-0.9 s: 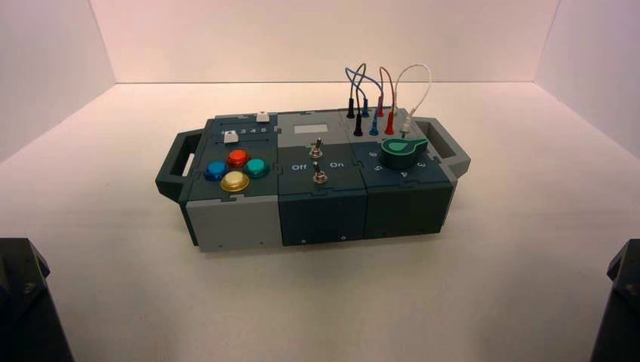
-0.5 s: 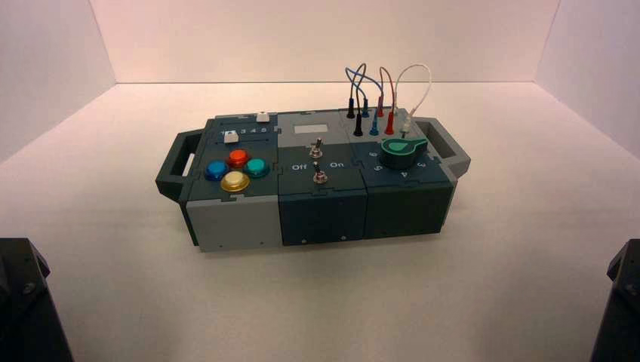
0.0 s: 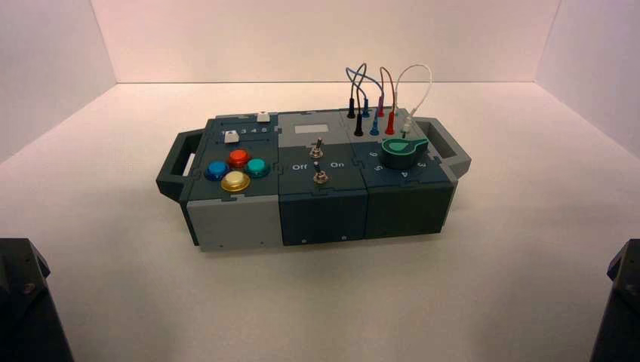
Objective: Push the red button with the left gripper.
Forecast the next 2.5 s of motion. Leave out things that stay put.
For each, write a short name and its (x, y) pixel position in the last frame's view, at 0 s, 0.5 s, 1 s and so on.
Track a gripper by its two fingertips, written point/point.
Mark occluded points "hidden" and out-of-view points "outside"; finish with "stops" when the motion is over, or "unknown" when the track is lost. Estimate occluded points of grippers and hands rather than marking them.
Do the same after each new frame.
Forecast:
robot's left gripper: outside (186, 2)/(186, 2) (230, 87)/(230, 87) (240, 125)/(240, 125) (241, 140)/(241, 140) (245, 153)/(245, 153)
robot's right gripper: outside outside outside (453, 0)/(453, 0) stops

